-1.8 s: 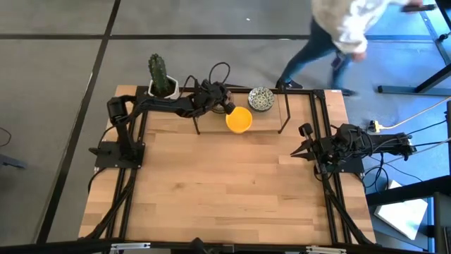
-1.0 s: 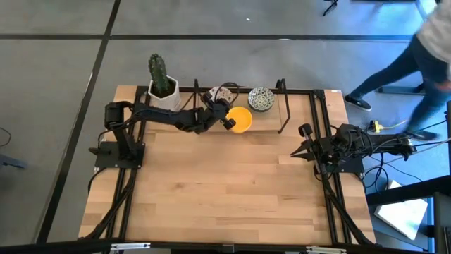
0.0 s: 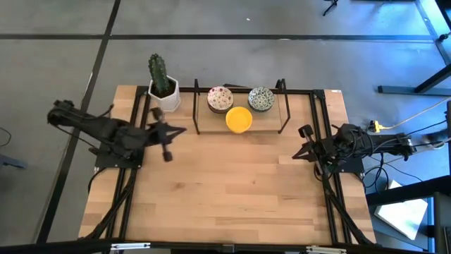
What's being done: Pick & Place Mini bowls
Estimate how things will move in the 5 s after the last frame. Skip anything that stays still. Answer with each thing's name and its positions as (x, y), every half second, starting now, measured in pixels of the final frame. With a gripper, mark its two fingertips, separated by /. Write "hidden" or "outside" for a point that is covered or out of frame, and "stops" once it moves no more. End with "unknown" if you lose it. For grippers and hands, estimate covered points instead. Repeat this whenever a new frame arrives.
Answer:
robot's left gripper: (188, 128)/(188, 128) (182, 133)/(182, 133) (174, 131)/(174, 131) (178, 146)/(178, 146) stops
robot's right gripper: (291, 159)/(291, 158) (288, 152)/(288, 152) (294, 152)/(294, 151) (289, 153)/(289, 153) (287, 150)/(287, 149) (285, 147)/(285, 146) stops

